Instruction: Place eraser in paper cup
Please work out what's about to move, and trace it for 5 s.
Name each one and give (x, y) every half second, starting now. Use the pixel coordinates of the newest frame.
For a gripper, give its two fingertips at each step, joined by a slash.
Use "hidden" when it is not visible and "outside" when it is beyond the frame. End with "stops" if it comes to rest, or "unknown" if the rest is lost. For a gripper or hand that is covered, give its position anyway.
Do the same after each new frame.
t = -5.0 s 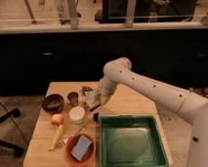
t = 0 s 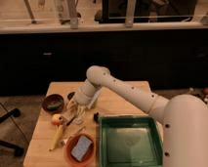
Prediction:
robot's right gripper: (71, 113)/(70, 112) (69, 114)/(68, 113) (68, 114)/(67, 113) (68, 113)/(67, 112) (69, 113)/(68, 112) (70, 111)/(69, 110) (69, 110)/(68, 109) (69, 110)/(68, 109) (71, 109)/(69, 107) (71, 108)/(70, 107) (72, 107)/(71, 106)

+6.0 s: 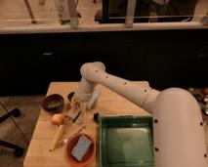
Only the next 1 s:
robot's right gripper: (77, 111)/(74, 109) (82, 114)/(69, 104) (85, 114)/(67, 101)

